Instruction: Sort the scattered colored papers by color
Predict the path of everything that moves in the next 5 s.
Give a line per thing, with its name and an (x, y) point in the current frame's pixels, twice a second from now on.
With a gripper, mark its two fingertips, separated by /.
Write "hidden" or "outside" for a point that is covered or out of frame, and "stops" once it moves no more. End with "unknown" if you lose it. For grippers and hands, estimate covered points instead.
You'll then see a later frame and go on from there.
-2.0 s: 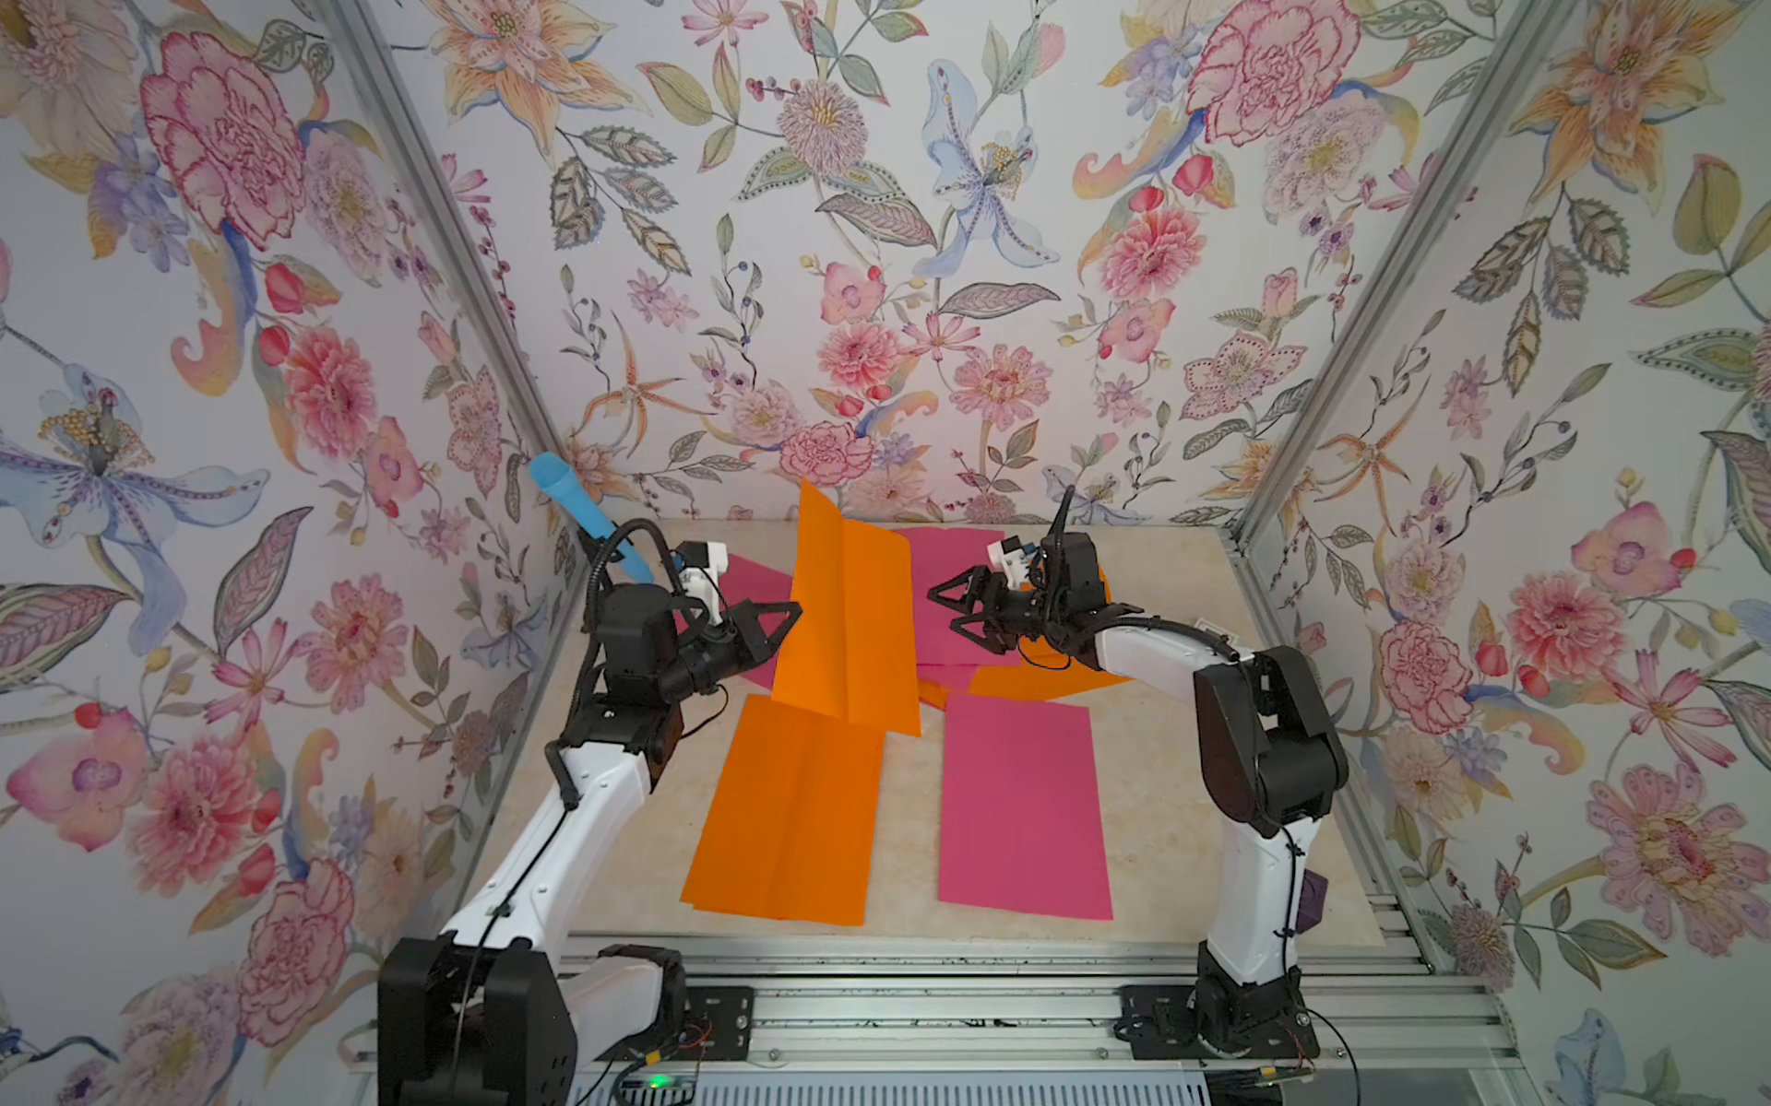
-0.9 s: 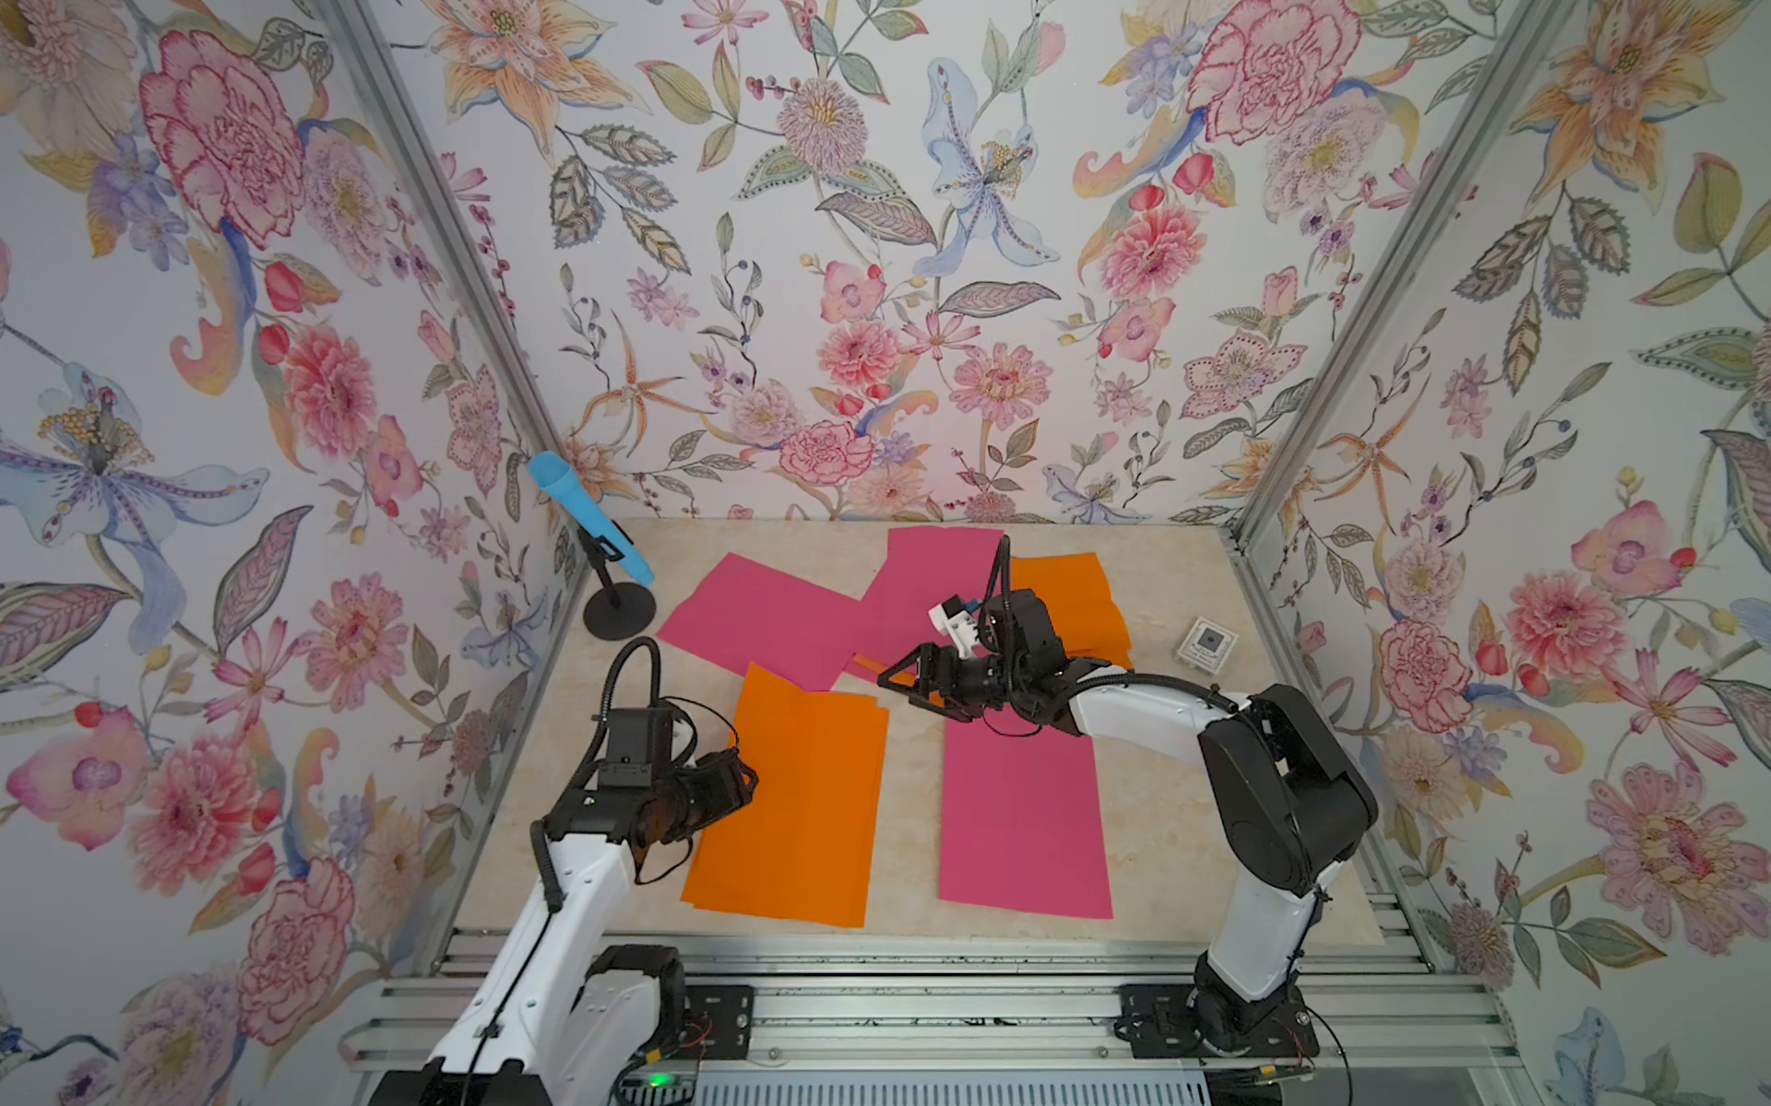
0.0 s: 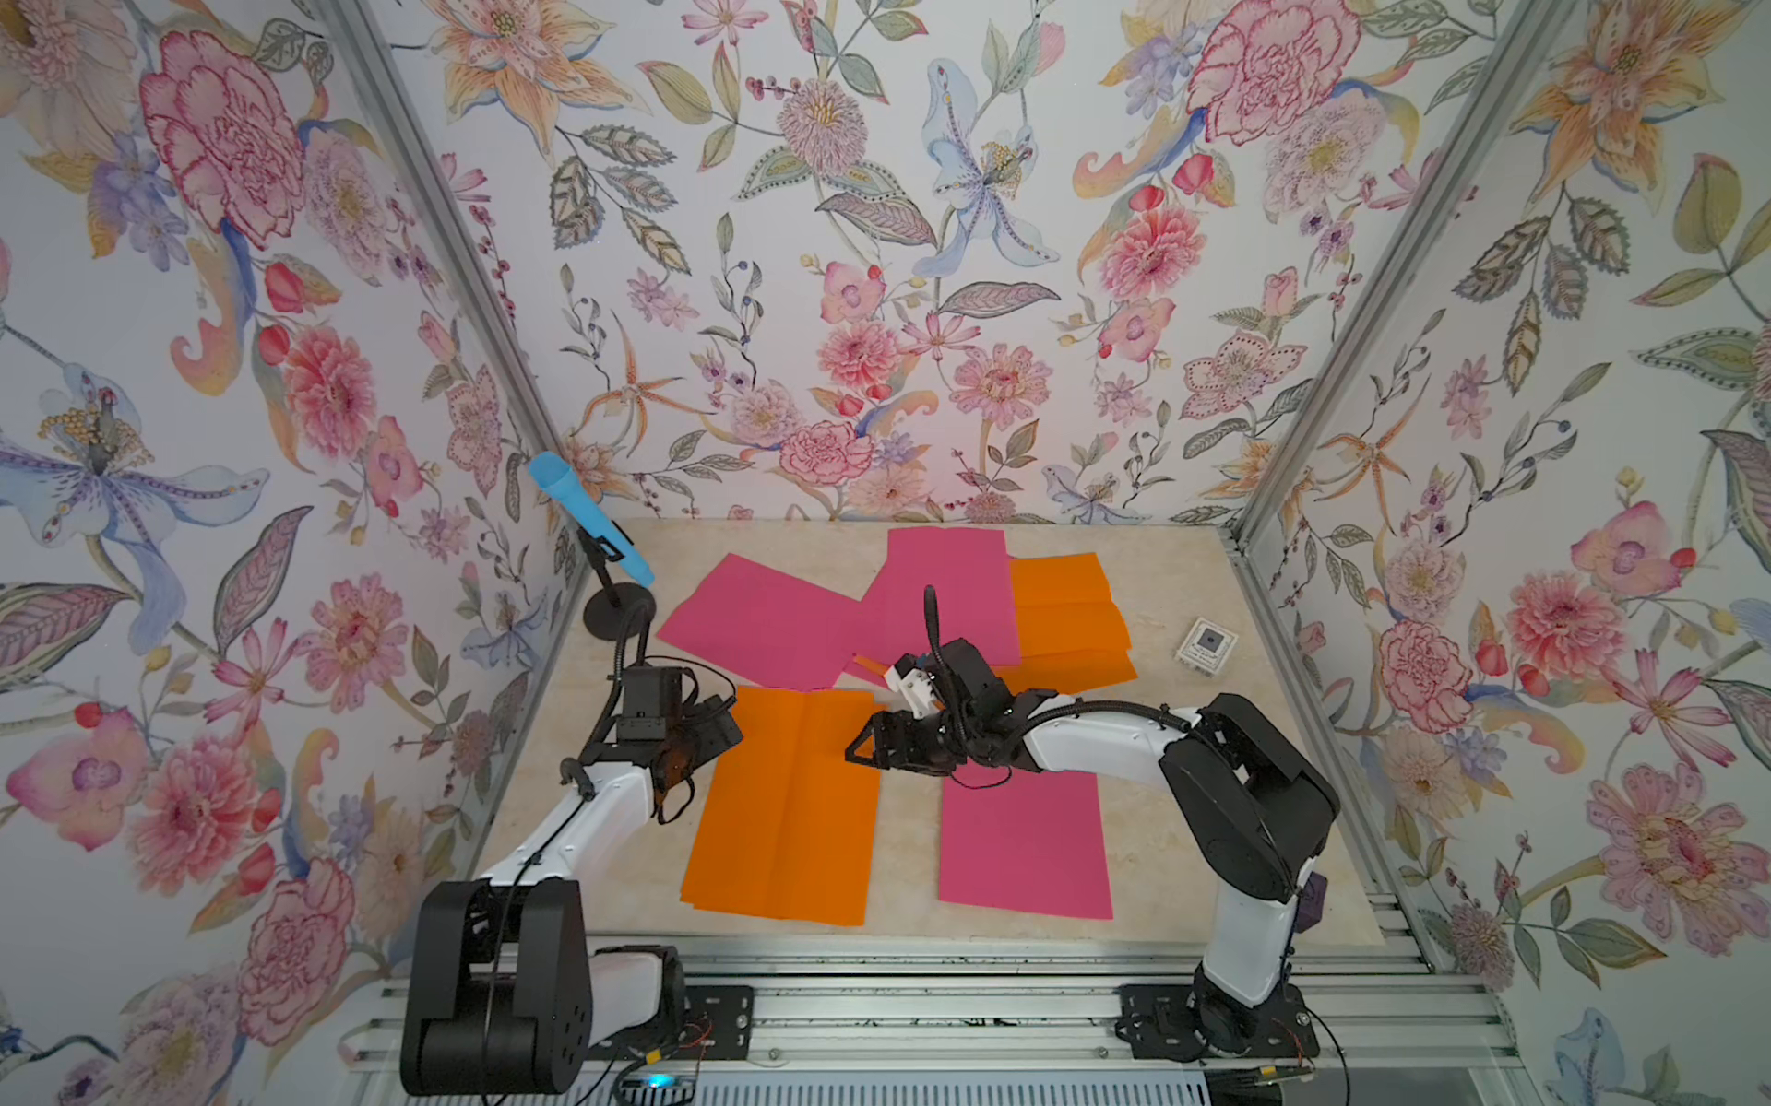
robot's left gripper: (675, 753)/(729, 720) (700, 763)/(747, 732) (717, 764)/(759, 733) (726, 766)/(769, 737) (702, 740)/(755, 713) (709, 751)/(759, 725) (726, 754)/(773, 729) (722, 741)/(772, 715) (762, 646)/(814, 625) (859, 582)/(897, 565) (877, 568)/(913, 549)
robot's right gripper: (846, 756)/(889, 762) (842, 774)/(888, 778) (828, 769)/(875, 773) (824, 764)/(871, 769) (825, 764)/(875, 769) (829, 765)/(881, 770) (823, 766)/(875, 772) (836, 750)/(888, 758) (944, 646)/(990, 667) (994, 591)/(1033, 620) (988, 591)/(1017, 614)

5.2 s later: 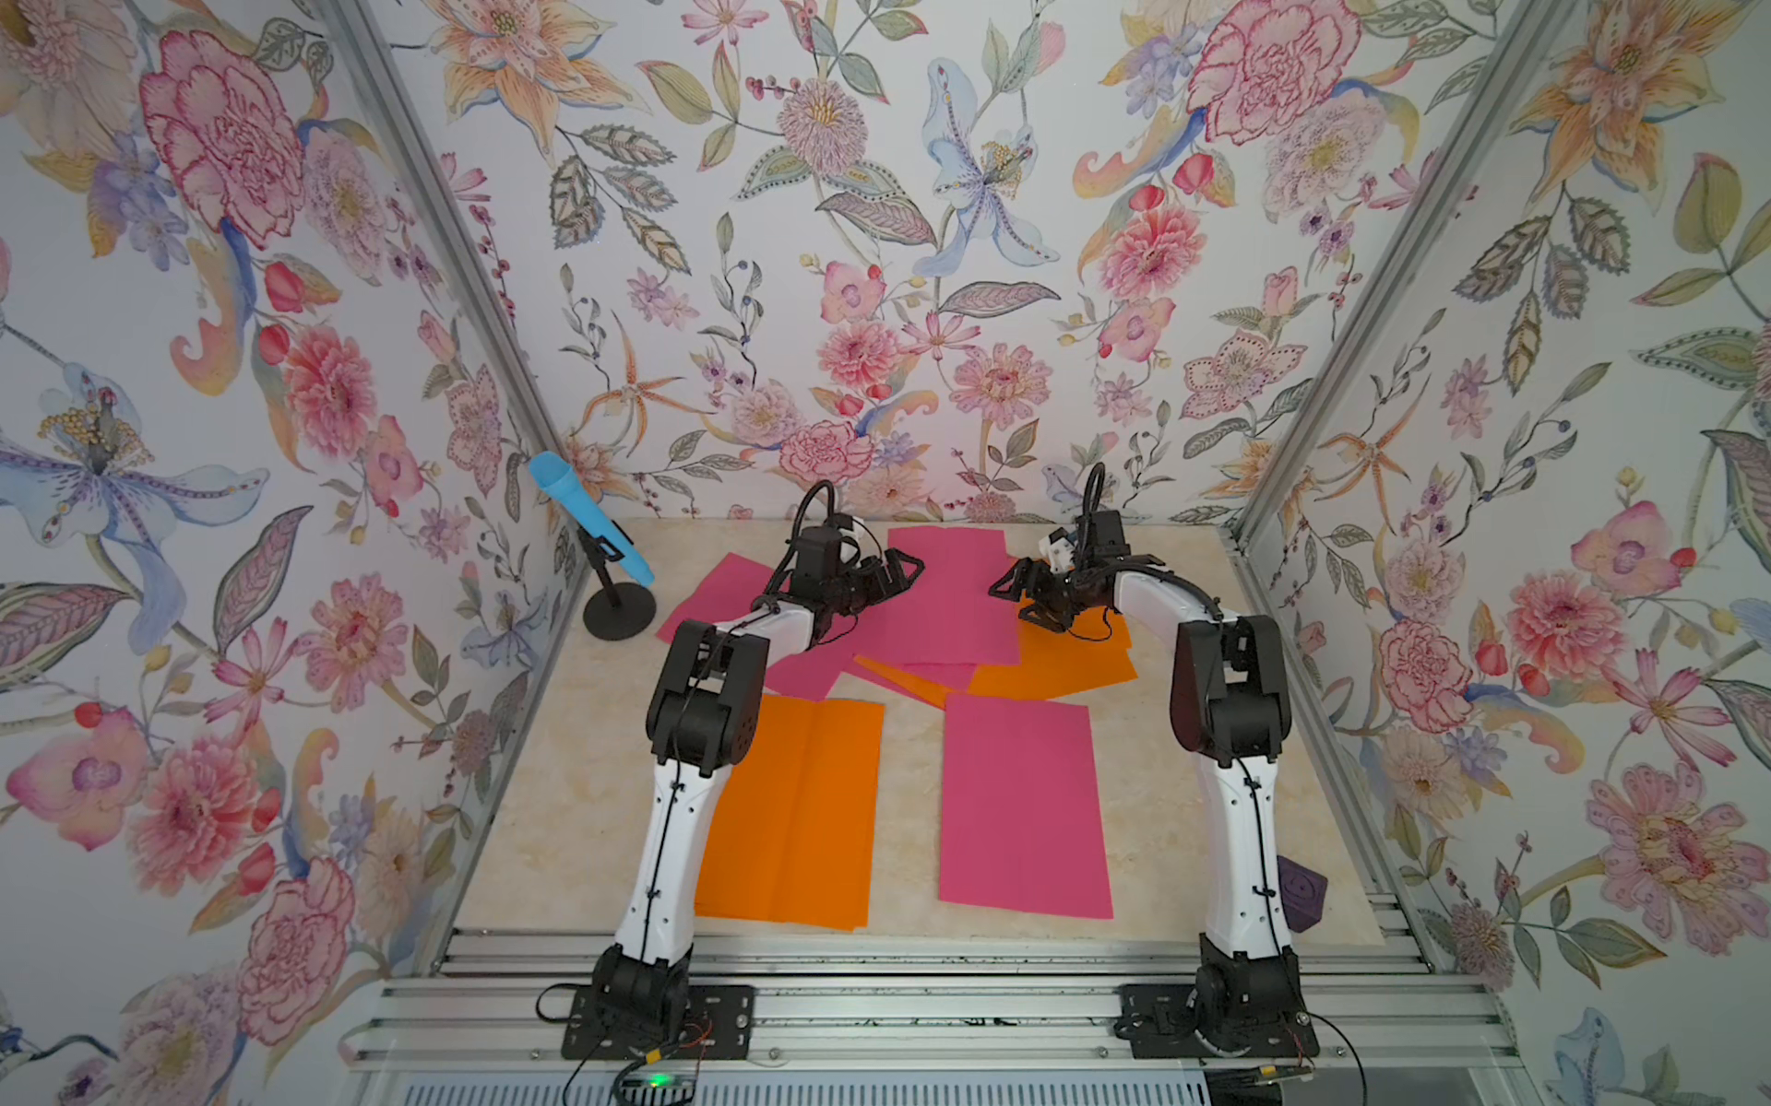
pink paper sheet: (938, 594) (934, 594) (930, 592) (927, 592) (934, 587) (968, 653) (1004, 729) (1018, 782) (1020, 792) stops
robot's left gripper: (885, 583)/(922, 564) (893, 591)/(927, 571) (897, 592)/(930, 572) (900, 588)/(932, 568) (884, 573)/(920, 552) (873, 624)/(906, 601) (881, 616)/(914, 595) (894, 616)/(929, 599) stops
robot's right gripper: (990, 590)/(1018, 613) (985, 588)/(1005, 610) (985, 584)/(992, 596) (986, 592)/(987, 593) (993, 563)/(994, 564) (1013, 559)/(1013, 560) (1062, 750)/(1063, 751) (1085, 796)/(1086, 797) (1083, 802)/(1092, 810) (1096, 763)/(1138, 794) (1088, 697)/(1132, 735)

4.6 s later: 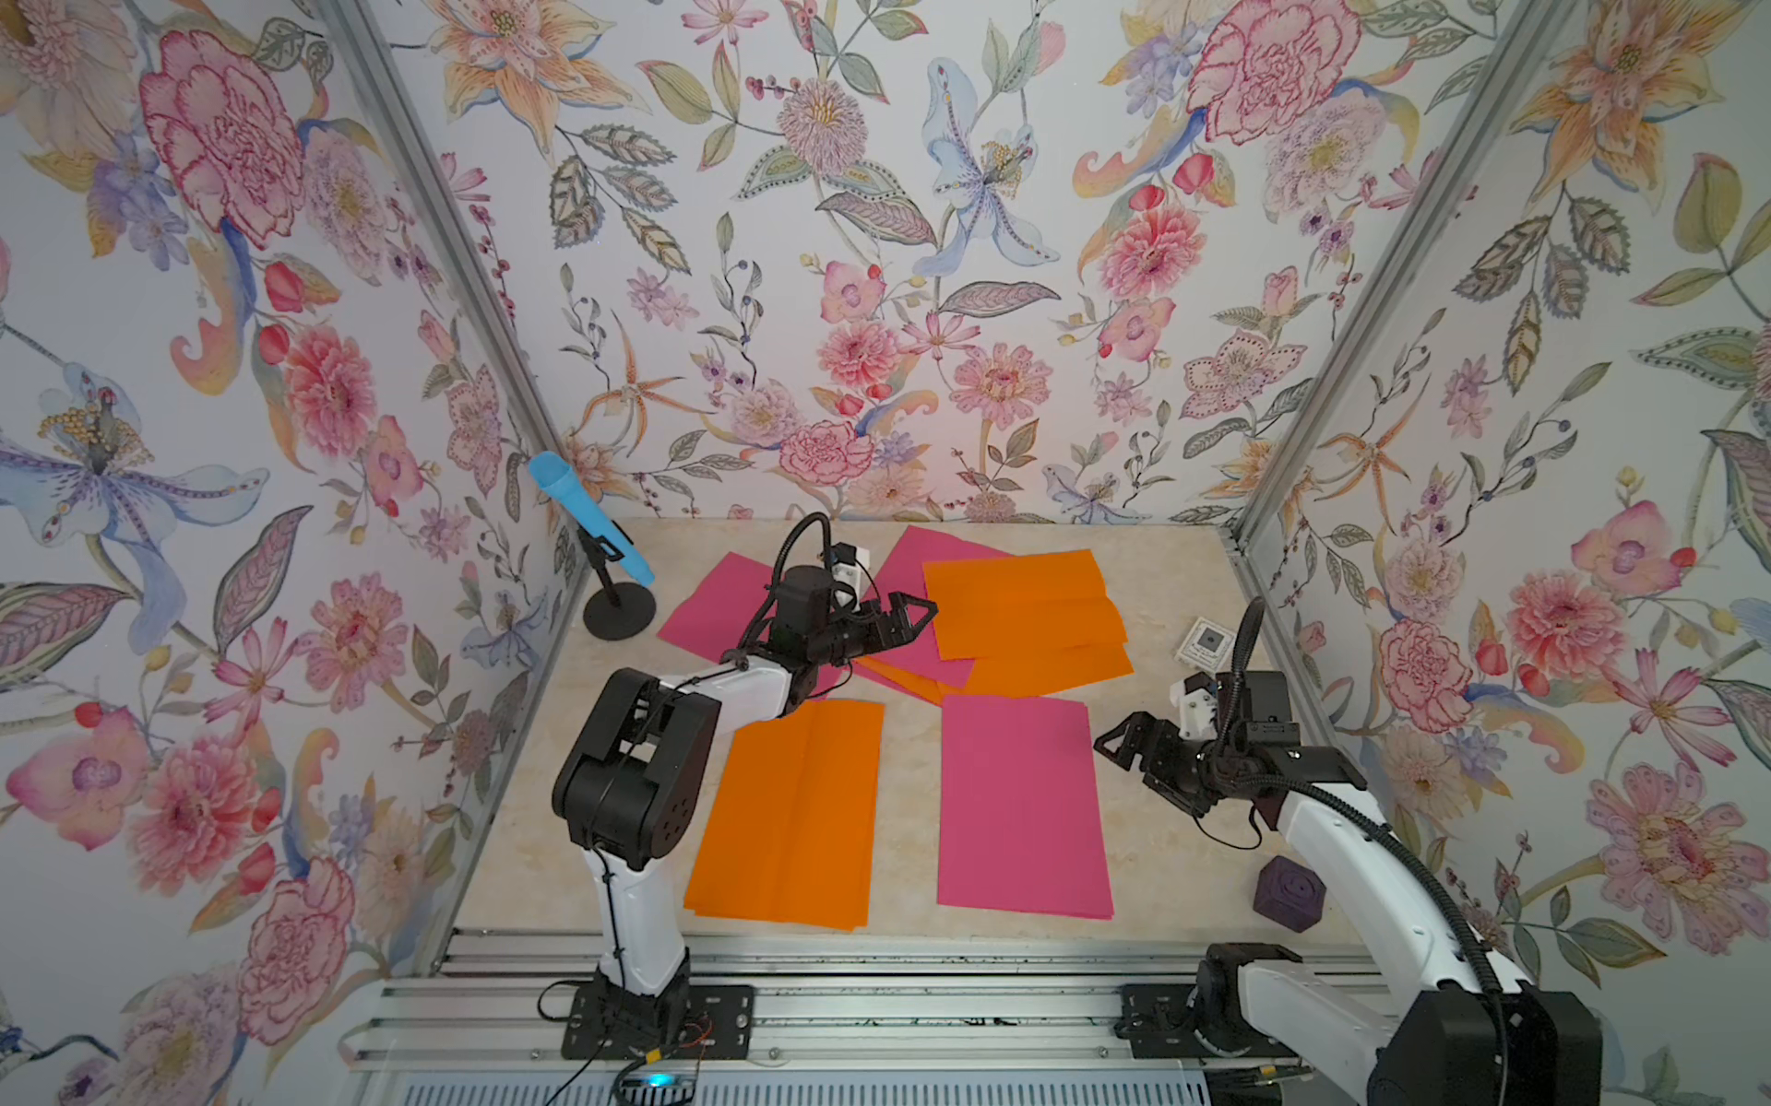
orange paper sheet: (1021, 606) (1021, 606) (1021, 606) (1021, 606) (1018, 601) (1012, 588) (1010, 584) (1010, 581) (1008, 571) stops
robot's left gripper: (897, 621)/(937, 609) (893, 601)/(939, 593) (916, 552)/(961, 551) (921, 561)/(963, 557) (925, 581)/(965, 575) (933, 589)/(973, 582) (946, 598)/(982, 589) (958, 582)/(969, 579) (963, 583)/(964, 582) (970, 562)/(971, 561) (976, 568)/(976, 568)
robot's right gripper: (1097, 744)/(1143, 778) (1086, 680)/(1126, 720) (1073, 627)/(1102, 671) (1044, 611)/(1067, 657) (1040, 603)/(1056, 648) (1032, 593)/(1038, 639) (1027, 589)/(1031, 631) (1035, 590)/(1037, 632) (1034, 599)/(1035, 641) (1038, 593)/(1036, 634) (1027, 576)/(1021, 611)

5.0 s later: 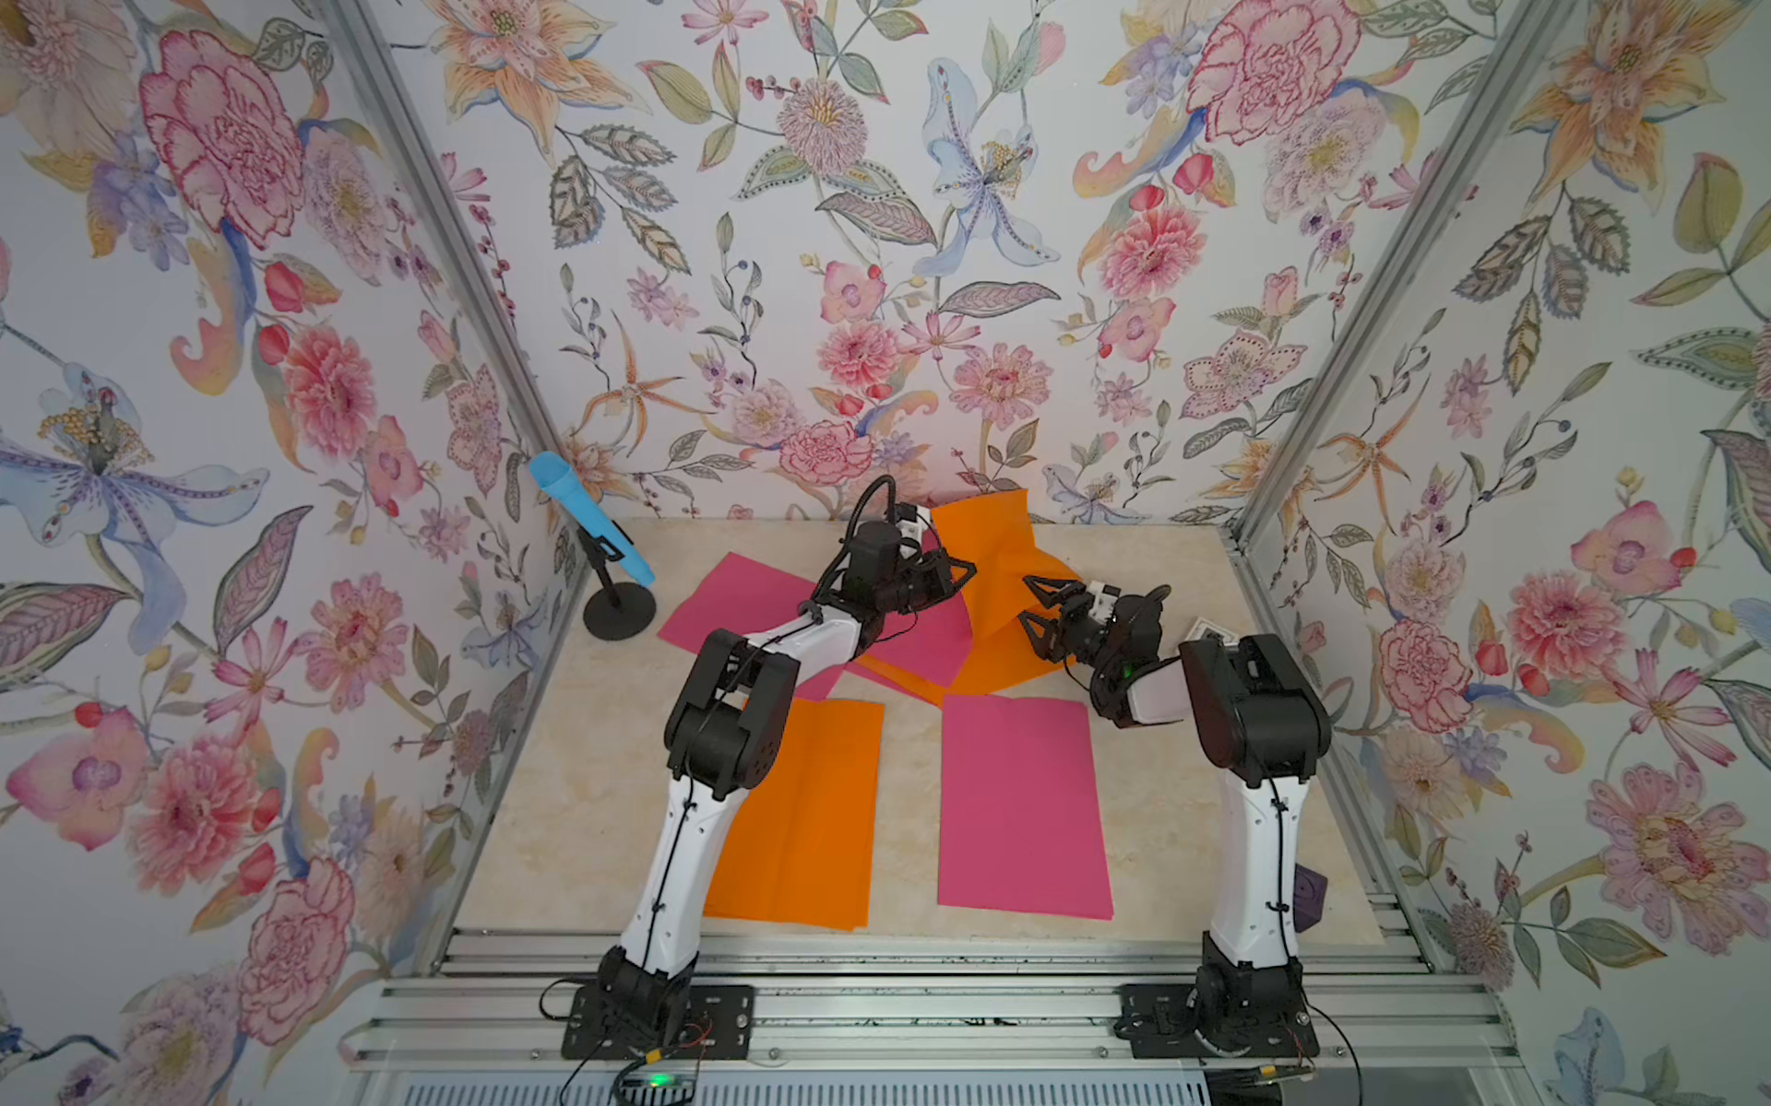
orange paper sheet: (996, 564) (998, 569) (999, 581) (983, 609) (925, 633) (853, 671) (796, 739) (802, 780) (795, 795) stops
robot's left gripper: (976, 568)/(976, 568) (978, 554)/(978, 554) (964, 586)/(976, 579) (887, 604)/(934, 586) (794, 618)/(857, 607) (712, 629)/(779, 610) (713, 646)/(779, 627) (714, 648)/(781, 629) (722, 654)/(787, 636) (726, 662)/(790, 644) (777, 719)/(839, 704)
robot's right gripper: (1026, 577)/(1019, 612) (1023, 587)/(1016, 622) (1032, 597)/(1031, 599) (1032, 597)/(1032, 599) (964, 552)/(964, 553) (839, 641)/(840, 641) (826, 756)/(826, 757) (827, 761)/(828, 762) (841, 785)/(843, 785) (838, 796)/(858, 808) (885, 764)/(932, 777)

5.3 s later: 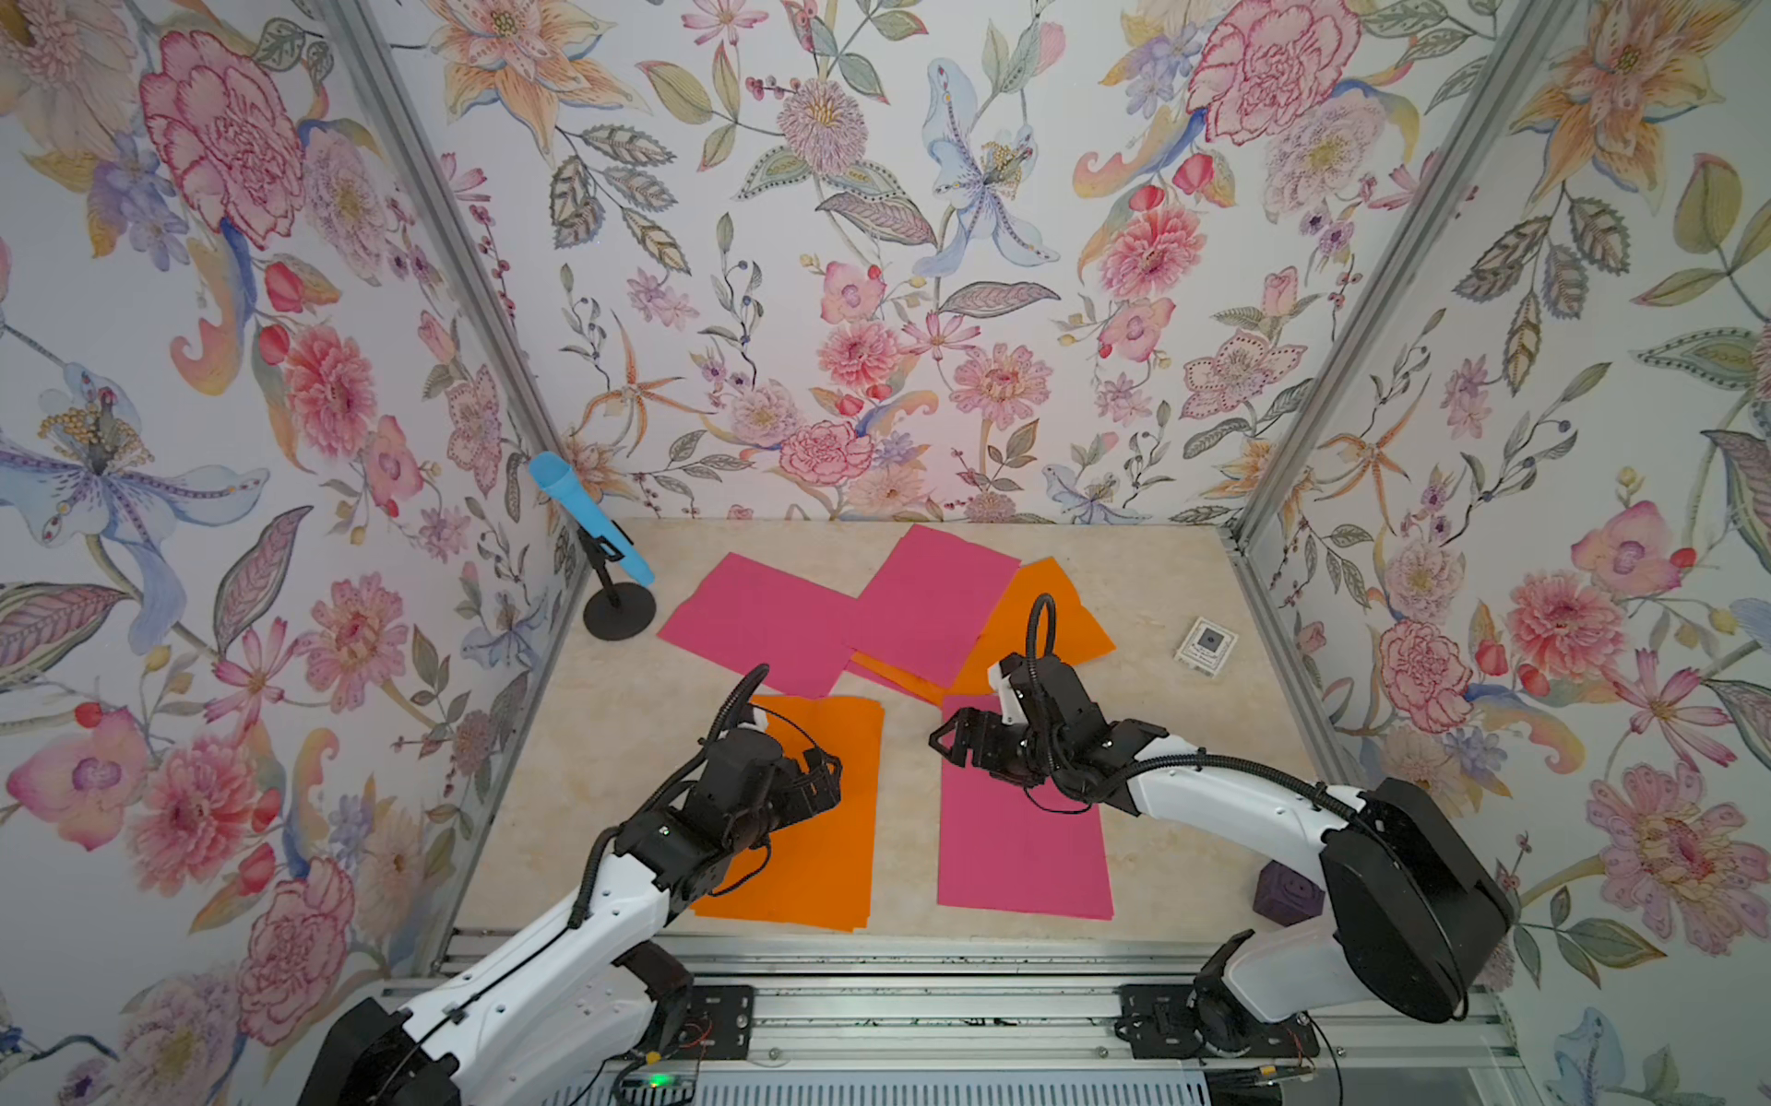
robot's left gripper: (779, 789)/(840, 766) (773, 855)/(834, 825) (783, 825)/(844, 796) (791, 707)/(858, 693) (834, 583)/(891, 583) (866, 544)/(916, 556) (869, 569)/(912, 569) (883, 577)/(920, 571) (888, 578)/(925, 573) (884, 560)/(922, 555) (868, 565)/(909, 559)
robot's right gripper: (932, 740)/(977, 756) (962, 718)/(1005, 738) (975, 712)/(1017, 734) (999, 667)/(1037, 699) (973, 619)/(1003, 655) (963, 610)/(989, 646) (959, 600)/(983, 635) (953, 594)/(976, 628) (950, 603)/(957, 616) (957, 585)/(958, 586) (970, 578)/(971, 579)

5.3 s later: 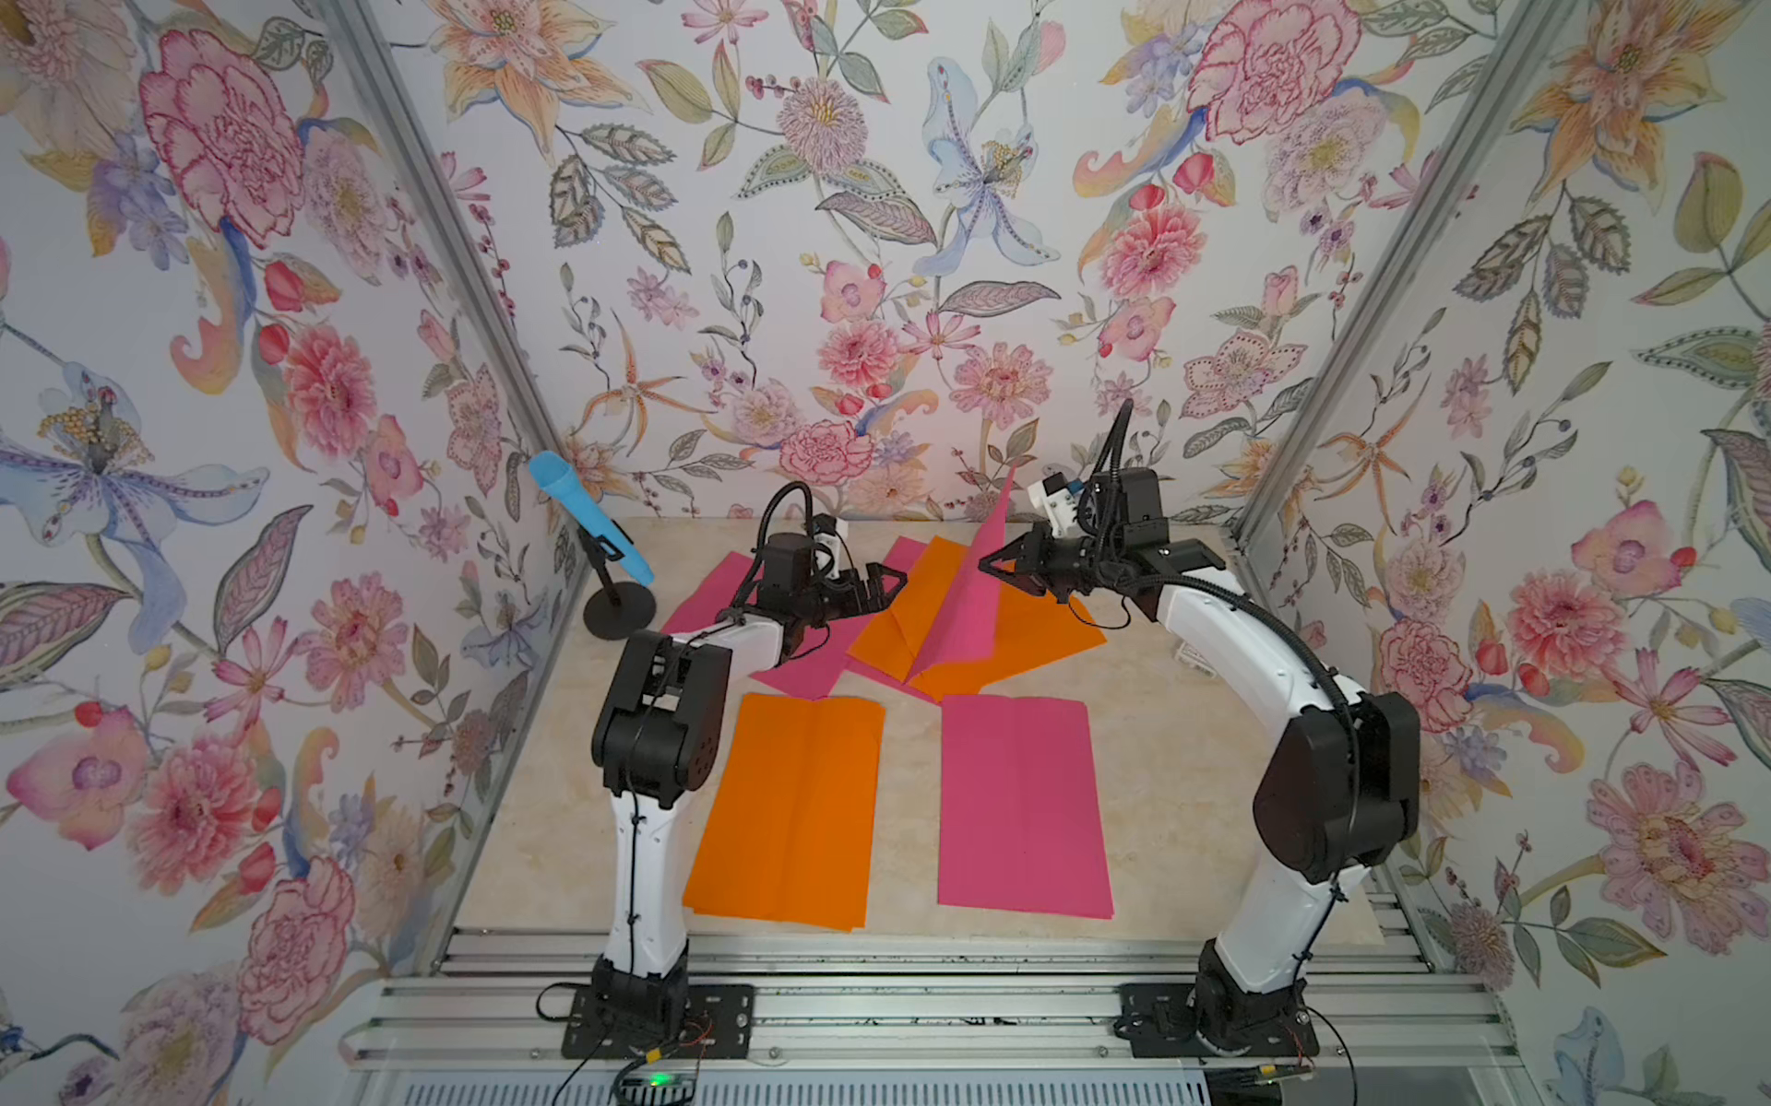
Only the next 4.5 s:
pink paper sheet: (957, 600) (977, 733) (1010, 788) (1016, 794) stops
robot's left gripper: (864, 586)/(904, 577) (859, 586)/(901, 579) (874, 595)/(916, 590) (888, 613)/(930, 610) (888, 617)/(931, 615) (880, 615)/(927, 615) (877, 577)/(928, 578) (870, 607)/(917, 595) (883, 609)/(922, 586) (889, 612)/(923, 584)
robot's right gripper: (979, 566)/(980, 567) (1033, 737)/(1034, 738) (1060, 782)/(1061, 784) (1062, 795)/(1063, 796) (1063, 794)/(1081, 802) (1073, 750)/(1137, 770) (1055, 672)/(1108, 699) (1033, 613)/(1071, 649) (1028, 606)/(1063, 643) (1033, 620)/(1067, 658)

